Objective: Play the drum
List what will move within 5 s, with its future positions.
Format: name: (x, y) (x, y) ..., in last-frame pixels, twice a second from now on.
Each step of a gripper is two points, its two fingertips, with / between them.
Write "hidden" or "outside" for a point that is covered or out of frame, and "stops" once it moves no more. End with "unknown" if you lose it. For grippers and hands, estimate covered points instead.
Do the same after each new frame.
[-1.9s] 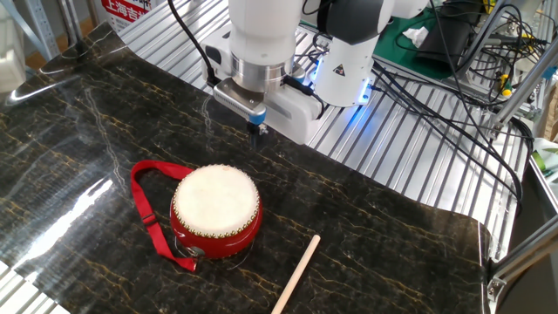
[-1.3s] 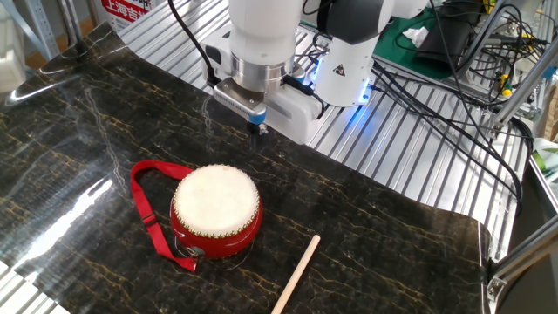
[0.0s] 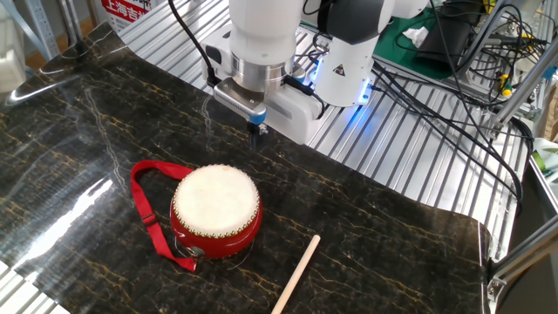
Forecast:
gripper: (256, 144)/(256, 144) (256, 144)/(256, 144) (256, 144)/(256, 144) (256, 144)/(256, 144) (256, 147)/(256, 147) (257, 148)/(257, 148) (267, 157)/(267, 157) (268, 164)/(268, 164) (274, 175)/(274, 175) (275, 182)/(275, 182) (280, 183)/(280, 183)

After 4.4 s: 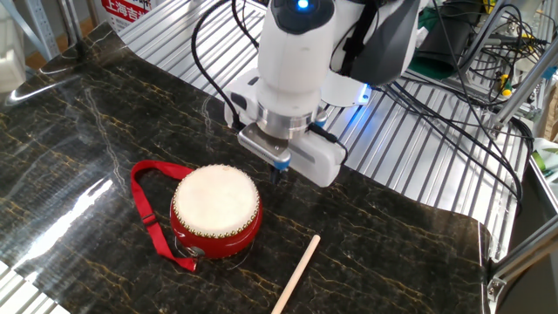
gripper: (275, 179)/(275, 179) (279, 183)/(279, 183) (282, 186)/(282, 186) (283, 186)/(283, 186) (284, 188)/(284, 188) (285, 187)/(285, 187) (285, 186)/(285, 186) (287, 192)/(287, 192) (291, 217)/(291, 217) (292, 223)/(292, 223) (293, 229)/(293, 229)

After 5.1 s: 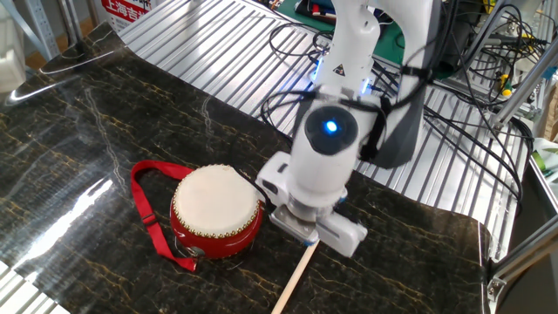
gripper: (297, 237)/(297, 237) (299, 247)/(299, 247) (300, 247)/(300, 247) (301, 248)/(301, 248) (307, 253)/(307, 253) (306, 257)/(306, 257) stops

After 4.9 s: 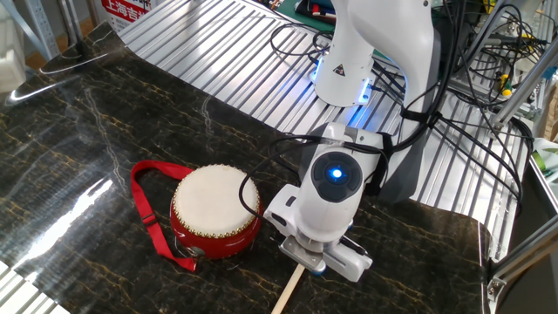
gripper: (306, 260)/(306, 260) (306, 260)/(306, 260) (289, 251)/(323, 273) stops

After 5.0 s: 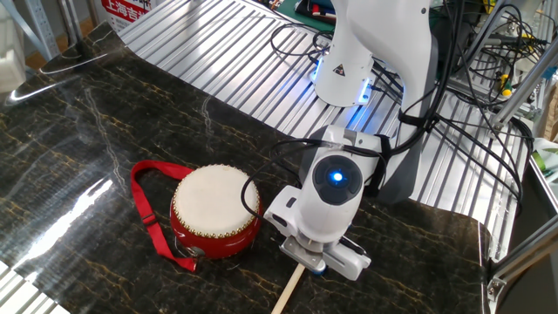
wooden drumstick: (293, 282) (293, 282) (293, 282) (293, 282) (293, 282) (292, 282) (291, 281) (291, 278) (290, 275) (288, 260) (284, 241)
gripper: (289, 248)/(322, 270) (289, 249)/(322, 270) (289, 249)/(323, 270) (289, 249)/(323, 270) (289, 249)/(323, 270) (289, 249)/(323, 270) (304, 258)/(307, 260) (306, 253)/(309, 255) (306, 247)/(309, 249) (306, 234)/(309, 236) (303, 204)/(306, 206)

